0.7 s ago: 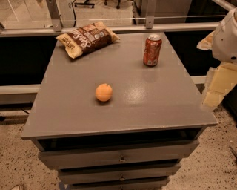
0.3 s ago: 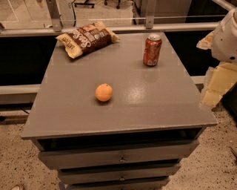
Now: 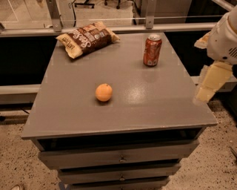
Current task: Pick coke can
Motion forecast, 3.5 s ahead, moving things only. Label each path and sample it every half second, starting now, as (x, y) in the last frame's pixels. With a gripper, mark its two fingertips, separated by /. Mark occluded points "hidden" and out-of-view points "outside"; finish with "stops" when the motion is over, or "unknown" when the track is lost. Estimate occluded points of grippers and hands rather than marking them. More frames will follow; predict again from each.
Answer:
red coke can: (153, 50) (153, 50) (153, 50) (153, 50) (153, 50) (153, 50) (151, 48) (150, 45)
robot gripper: (197, 102)/(195, 45) (178, 89)/(184, 40) (163, 75)/(177, 35) (154, 66)/(172, 34) (147, 61)/(163, 36) (143, 57)/(152, 40) (142, 53)/(148, 40) (141, 50)/(147, 38)

